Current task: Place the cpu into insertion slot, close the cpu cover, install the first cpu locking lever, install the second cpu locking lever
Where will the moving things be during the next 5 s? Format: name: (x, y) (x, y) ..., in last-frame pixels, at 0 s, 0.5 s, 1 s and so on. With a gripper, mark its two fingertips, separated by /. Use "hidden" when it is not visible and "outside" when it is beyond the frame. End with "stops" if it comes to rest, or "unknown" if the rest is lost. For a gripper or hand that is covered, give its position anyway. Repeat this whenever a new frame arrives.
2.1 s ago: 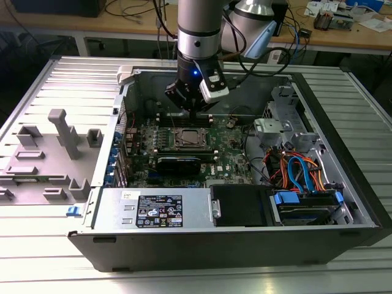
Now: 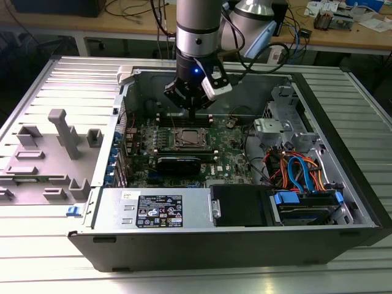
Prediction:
gripper: (191, 120)/(190, 120) (186, 120)/(185, 120) (181, 120)/(181, 120) (181, 120)/(180, 120) (181, 120)/(180, 120) (179, 120)/(178, 120) (175, 120)/(174, 120) stops

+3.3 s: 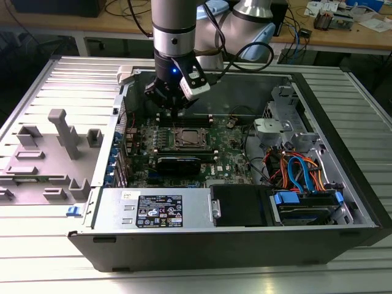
gripper: (174, 120)/(174, 120) (174, 120)/(174, 120) (173, 120)/(173, 120) (172, 120)/(172, 120) (172, 120)/(172, 120) (172, 120)/(172, 120) (170, 120)/(170, 120) (168, 120)/(167, 120) (166, 120)/(166, 120) stops

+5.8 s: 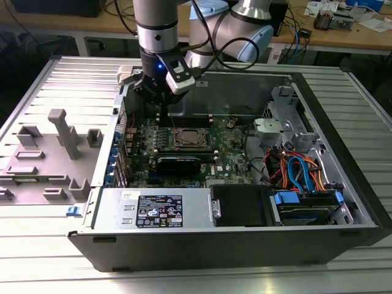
metal cpu locking lever: (171, 118) (171, 118) (171, 118) (173, 118) (175, 118) (180, 119) (186, 121) stops
gripper: (165, 115)/(165, 115) (165, 115)/(165, 115) (165, 114)/(165, 114) (168, 114)/(167, 114) (171, 114)/(171, 114) (177, 115)/(177, 115) (180, 115)/(180, 115) (181, 117)/(180, 117) stops

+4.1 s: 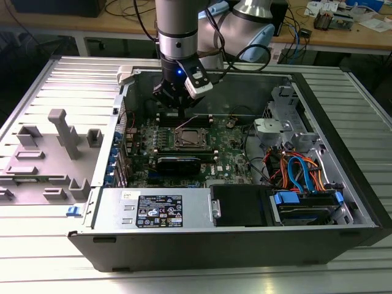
gripper: (181, 118)/(181, 118) (182, 119)/(182, 119) (182, 119)/(182, 119) (183, 121)/(183, 121) (183, 122)/(183, 122) (183, 121)/(183, 121) (185, 122)/(184, 122) (187, 122)/(186, 122) (188, 122)/(188, 122) (190, 122)/(190, 122) (192, 123)/(192, 123)

